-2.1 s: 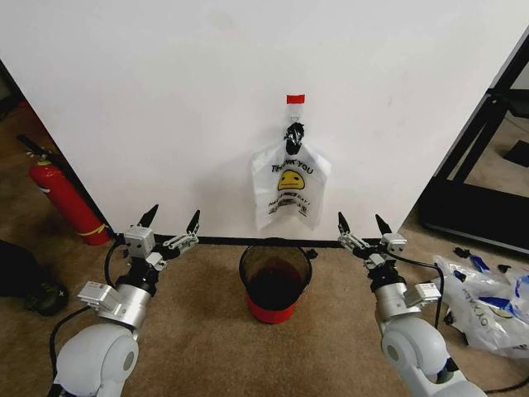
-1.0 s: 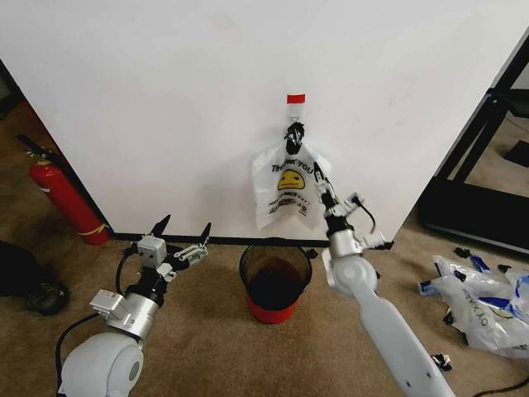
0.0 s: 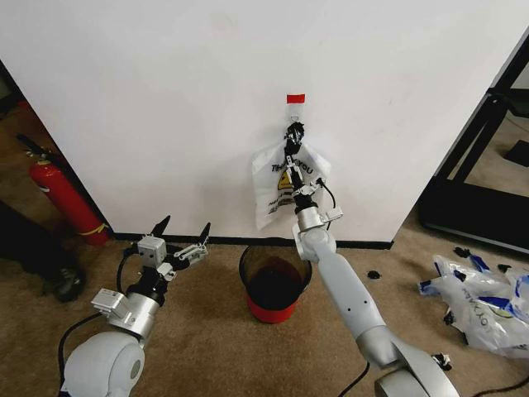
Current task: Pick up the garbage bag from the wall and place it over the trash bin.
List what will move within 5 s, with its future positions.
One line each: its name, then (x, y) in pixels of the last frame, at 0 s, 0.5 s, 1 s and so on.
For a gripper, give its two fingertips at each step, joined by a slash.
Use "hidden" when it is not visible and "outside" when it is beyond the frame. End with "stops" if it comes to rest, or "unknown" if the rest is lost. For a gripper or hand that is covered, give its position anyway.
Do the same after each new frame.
white plastic bag with smiley print and blue tape: (290, 183) (290, 183) (290, 183) (290, 183) (290, 183) (291, 183) (292, 184) (294, 185) (293, 193) (291, 201) (292, 204)
robot's right gripper: (292, 160)/(288, 149) (291, 156)/(288, 147) (294, 154)/(291, 148) (296, 153)/(293, 148) (299, 152)/(299, 152) (299, 159)/(299, 159) (310, 191)/(310, 191) (311, 225)/(311, 225) (307, 245)/(307, 245) (289, 265)/(289, 265) (290, 280)/(290, 280)

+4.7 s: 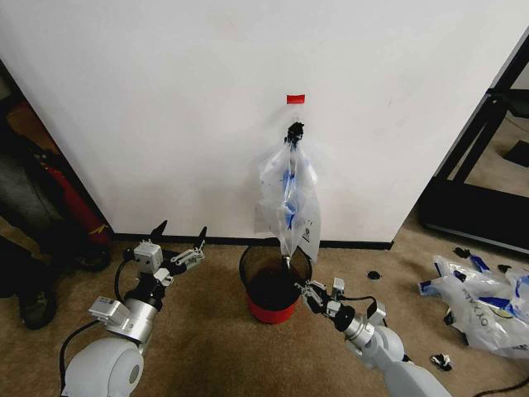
white plastic bag with smiley print and blue tape: (290, 203) (293, 204) (293, 195) (293, 186) stops
robot's left gripper: (166, 223)/(202, 229) (168, 223)/(203, 229) (167, 224)/(202, 229) (188, 216)/(222, 232) (195, 209)/(227, 230) (231, 183)/(260, 208) (265, 182)/(291, 208) (305, 170)/(327, 197) (308, 187)/(323, 213) (303, 186)/(314, 209) (311, 193)/(316, 201)
robot's right gripper: (289, 273)/(289, 273) (292, 282)/(292, 282) (301, 235)/(301, 235) (300, 244)/(297, 247) (308, 254)/(301, 275) (359, 193)/(339, 210) (441, 157)/(408, 183) (489, 148)/(446, 171) (494, 152)/(450, 173) (483, 158)/(442, 179) (472, 162)/(433, 184)

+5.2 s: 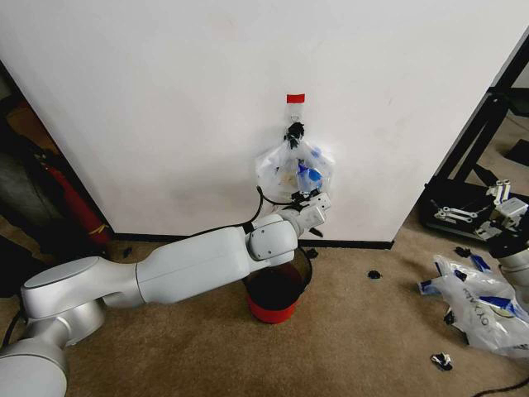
white plastic bag with smiley print and blue tape: (295, 184) (295, 182) (293, 183) (294, 183) (293, 183) (293, 183) (293, 183) (293, 183) (296, 182) (298, 189) (292, 205)
robot's left gripper: (314, 195)/(315, 197) (301, 180)/(301, 180) (304, 197)/(304, 197) (298, 196)/(298, 197) (283, 191)/(283, 191) (283, 196)/(283, 196) (281, 197)/(281, 197) (281, 197)/(281, 197) (275, 193)/(275, 193) (257, 185)/(257, 185) (241, 213)/(241, 213)
robot's right gripper: (471, 164)/(432, 185) (417, 182)/(386, 201) (389, 180)/(364, 198) (350, 182)/(333, 203) (316, 177)/(306, 194) (312, 189)/(305, 207) (311, 196)/(306, 211) (315, 203)/(315, 204) (331, 184)/(331, 184) (344, 187)/(344, 187) (333, 238)/(333, 238)

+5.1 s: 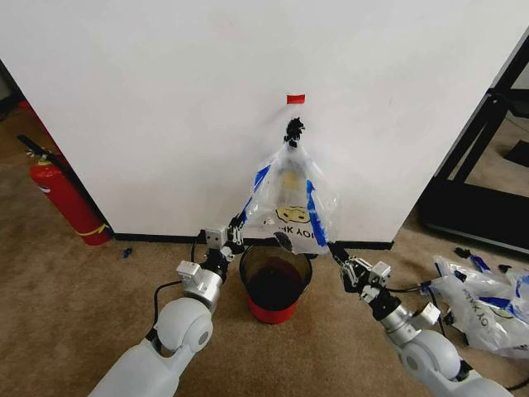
white plastic bag with smiley print and blue tape: (291, 208) (288, 221) (284, 228) (280, 236) (278, 245) (275, 254) (274, 264) (276, 277) (276, 282) (275, 277) (275, 276)
robot's left gripper: (241, 214)/(241, 214) (235, 229)/(235, 229) (224, 209)/(225, 209) (210, 204)/(210, 204) (220, 223)/(220, 223) (233, 246)/(233, 246) (227, 261)/(227, 261) (229, 294)/(229, 294) (230, 298)/(230, 298) (235, 296)/(236, 296) (240, 295)/(240, 295)
robot's right gripper: (332, 243)/(332, 243) (326, 258)/(326, 258) (330, 229)/(330, 229) (327, 204)/(326, 204) (327, 215)/(327, 215) (309, 247)/(309, 247) (302, 266)/(302, 266) (323, 307)/(323, 307) (331, 300)/(331, 300) (327, 295)/(327, 295) (325, 270)/(320, 286)

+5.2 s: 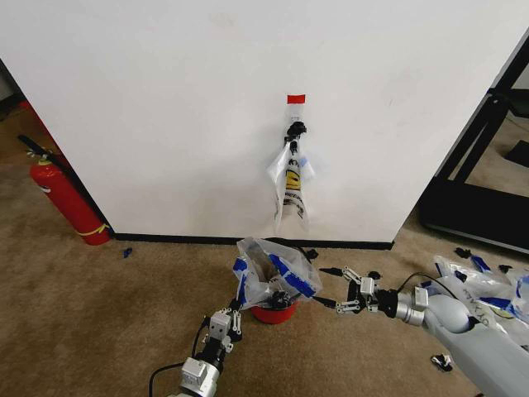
white plastic bag with smiley print and blue tape: (275, 275) (275, 275) (275, 275) (274, 277) (273, 282) (273, 286) (271, 280) (274, 280) (274, 279) (278, 288) (279, 288)
robot's left gripper: (241, 295)/(241, 295) (241, 296)/(241, 296) (239, 295)/(239, 295) (241, 294)/(241, 294) (241, 301)/(241, 301) (240, 313)/(240, 313) (247, 311)/(247, 311) (248, 314)/(248, 314) (248, 314)/(248, 314) (243, 320)/(254, 327) (202, 298)/(226, 322)
robot's right gripper: (322, 272)/(318, 296) (313, 269)/(308, 287) (304, 280)/(303, 286) (314, 287)/(314, 287) (331, 277)/(331, 277) (330, 282)/(330, 282) (321, 260)/(321, 260) (323, 263)/(323, 263) (321, 257)/(321, 257) (328, 269)/(320, 275) (349, 268)/(346, 299)

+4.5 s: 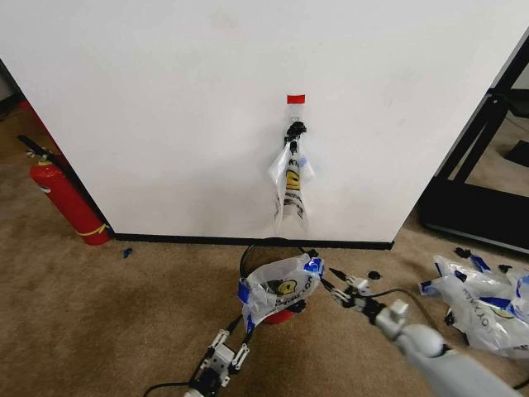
white plastic bag with smiley print and blue tape: (278, 288) (279, 288) (279, 288) (279, 288) (279, 288) (280, 288) (282, 288) (284, 288) (279, 281) (280, 284) (291, 304)
black mesh trash bin with red base: (275, 280) (275, 280) (275, 280) (275, 280) (275, 280) (274, 280) (274, 279) (273, 279) (262, 282) (261, 289) (271, 303)
robot's left gripper: (243, 320)/(254, 327) (202, 298)/(226, 322) (219, 237)/(240, 259) (250, 229)/(266, 249) (245, 232)/(260, 250) (248, 240)/(262, 254) (253, 244)/(258, 248) (251, 250)/(252, 250) (225, 261)/(226, 260) (228, 281)/(229, 281) (239, 292)/(241, 291)
robot's right gripper: (328, 269)/(320, 275) (349, 268)/(346, 299) (346, 199)/(321, 214) (364, 212)/(347, 245) (368, 246)/(352, 285) (362, 251)/(345, 291) (361, 259)/(345, 299) (356, 260)/(340, 299) (359, 249)/(339, 274) (355, 239)/(331, 259) (362, 242)/(338, 263)

